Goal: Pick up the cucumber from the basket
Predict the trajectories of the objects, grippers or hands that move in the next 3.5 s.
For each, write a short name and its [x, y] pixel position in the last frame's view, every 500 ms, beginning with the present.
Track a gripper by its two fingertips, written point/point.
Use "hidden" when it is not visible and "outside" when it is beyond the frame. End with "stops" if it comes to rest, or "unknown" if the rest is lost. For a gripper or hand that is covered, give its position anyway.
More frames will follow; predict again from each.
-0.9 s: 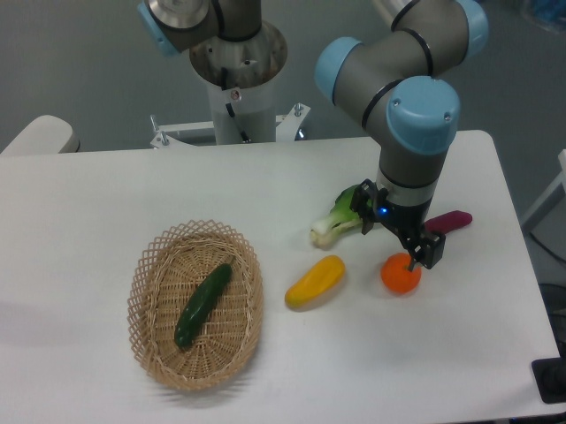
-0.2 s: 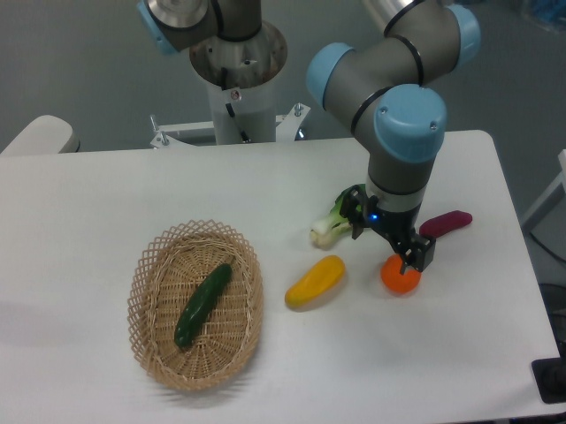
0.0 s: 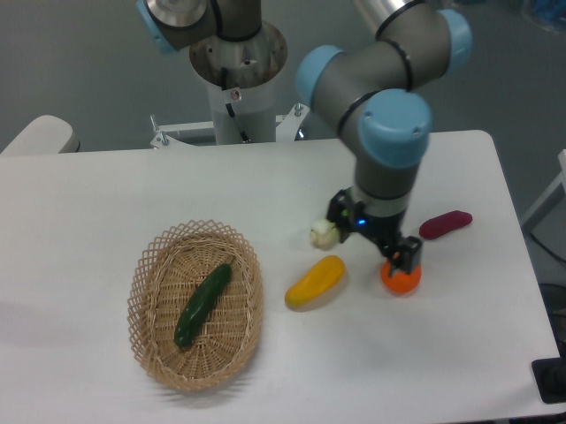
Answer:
dark green cucumber: [203, 304] [203, 304] [203, 304] [203, 304] [200, 304] [201, 314] [222, 322] [282, 318]
gripper: [397, 270]/[352, 239] [291, 292]/[241, 273] [234, 300]/[190, 282] [223, 299]/[181, 282] [213, 301]/[190, 292] [207, 303]/[196, 298] [217, 324]/[205, 319] [290, 313]/[277, 306]

